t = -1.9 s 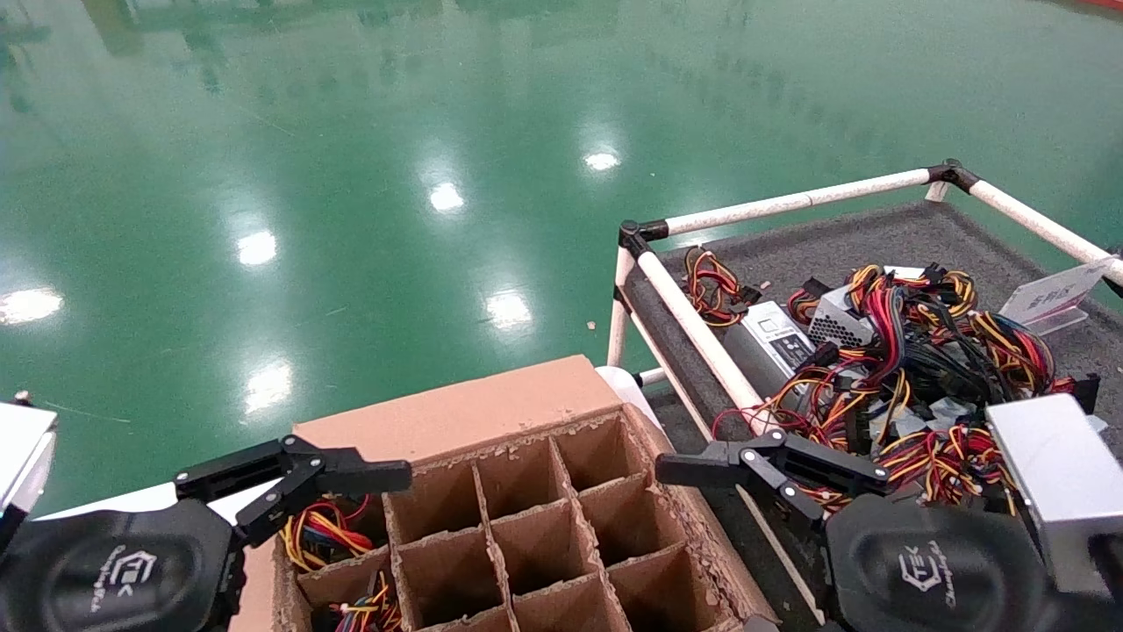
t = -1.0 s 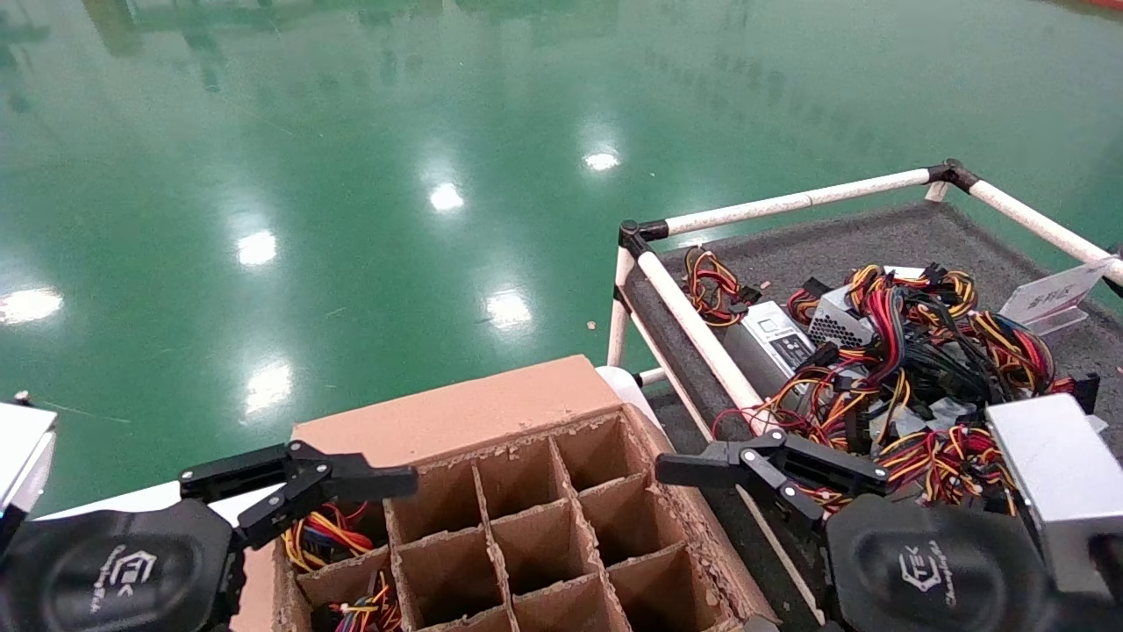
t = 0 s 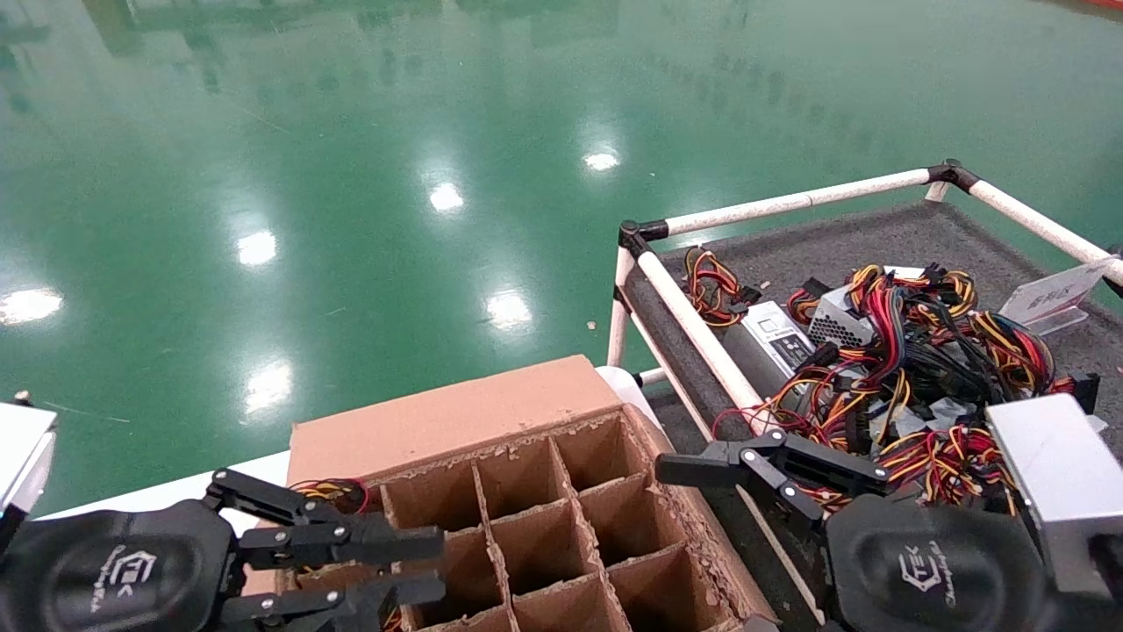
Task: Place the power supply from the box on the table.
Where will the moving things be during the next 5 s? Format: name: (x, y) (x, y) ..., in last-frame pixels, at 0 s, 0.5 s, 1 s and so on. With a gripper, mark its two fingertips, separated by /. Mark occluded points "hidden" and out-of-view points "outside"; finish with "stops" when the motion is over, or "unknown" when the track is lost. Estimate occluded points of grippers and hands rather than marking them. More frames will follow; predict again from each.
robot's left gripper: (322, 609)/(326, 558) (326, 588)/(327, 577) (326, 592)/(327, 573) (319, 620)/(325, 550) outside/(312, 519) outside/(302, 507) stops
robot's right gripper: (647, 617)/(659, 467) (647, 617)/(659, 467) outside/(659, 497) outside/(608, 584) outside/(503, 620) outside/(423, 576) (348, 626)/(383, 529) (335, 577)/(376, 491) (307, 563)/(353, 480) (295, 565)/(344, 482) (303, 551)/(344, 479)

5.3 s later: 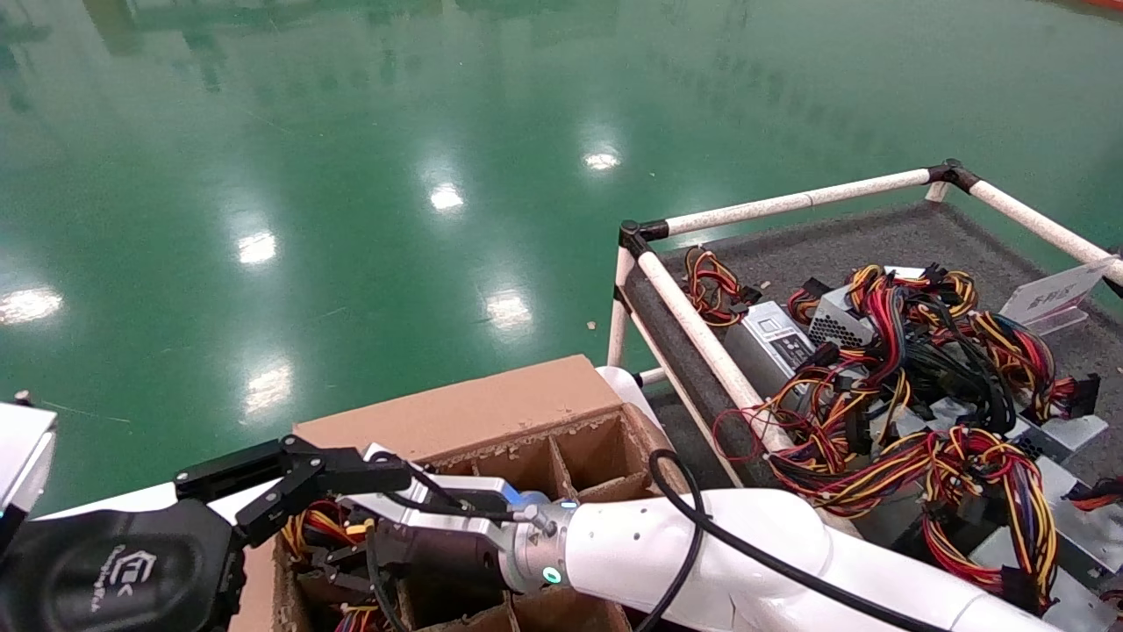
gray power supply with colored cables: (335, 541) (335, 540) (334, 531) (331, 502) (328, 463) (366, 424) (514, 332) (747, 197) (981, 135) (1101, 140) (1080, 204)
robot's right gripper: (312, 545)/(344, 486) (319, 528)/(333, 505) (324, 506)/(329, 500) (322, 450)/(327, 448) (323, 369)/(328, 368) (342, 286)/(347, 284) (510, 172)/(512, 171) outside outside outside outside

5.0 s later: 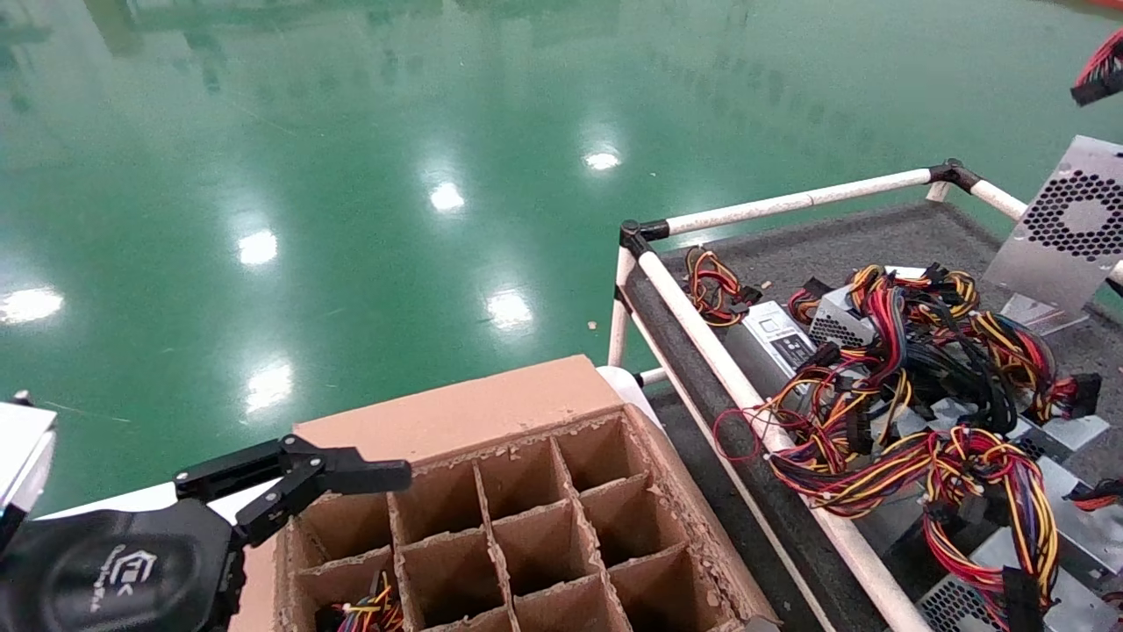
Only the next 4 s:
gray power supply with colored cables: (1079, 202) (1086, 238) (1076, 250) (1041, 272) (1022, 297) (1018, 315) (1014, 319) stops
robot's right gripper: outside outside outside outside (1083, 214)/(1088, 215) (1069, 253)/(1074, 254) (1067, 252)/(1080, 254) (1082, 209)/outside (1048, 184)/(1111, 190)

